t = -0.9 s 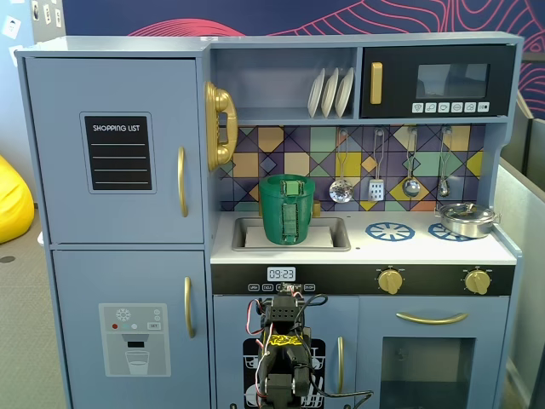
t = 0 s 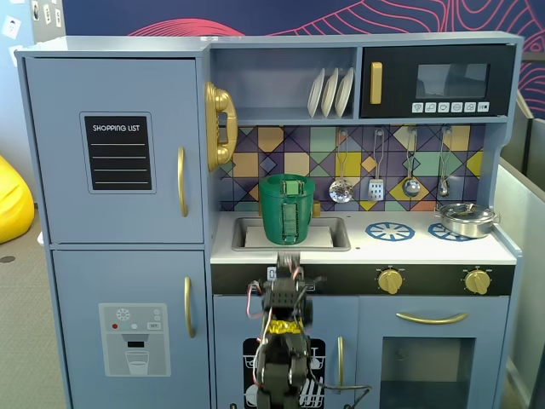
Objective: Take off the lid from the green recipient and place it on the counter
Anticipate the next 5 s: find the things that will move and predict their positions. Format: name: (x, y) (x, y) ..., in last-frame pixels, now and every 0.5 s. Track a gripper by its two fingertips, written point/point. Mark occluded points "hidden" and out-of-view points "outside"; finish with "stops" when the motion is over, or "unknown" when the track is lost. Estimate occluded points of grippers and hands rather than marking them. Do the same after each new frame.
green plastic lid: (287, 186) (287, 186) (287, 186) (287, 186) (287, 186) (287, 186) (287, 186) (290, 185) (303, 180) (327, 180) (380, 201)
black robot gripper: (285, 283)/(292, 283) (274, 213)/(301, 213) (265, 202)/(312, 203) (265, 193)/(311, 190) (267, 187)/(311, 184) (273, 185)/(310, 185) (282, 187)/(305, 188) (284, 186)/(304, 187) (294, 184)/(315, 184) (315, 185)/(335, 186) (365, 202)/(383, 206)

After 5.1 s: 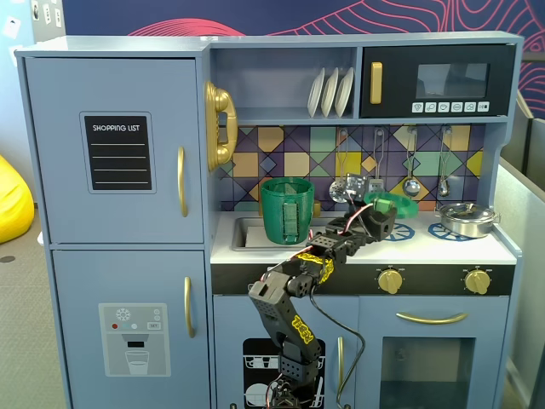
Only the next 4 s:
green plastic lid: (391, 205) (391, 231) (391, 236) stops
black robot gripper: (375, 205)/(393, 210) (377, 229)/(395, 233) (367, 230)/(388, 235) (354, 225)/(379, 232) (341, 221)/(370, 229) (307, 251)/(322, 254) (285, 292)/(291, 292) (285, 314)/(291, 314) (286, 315)/(292, 315)

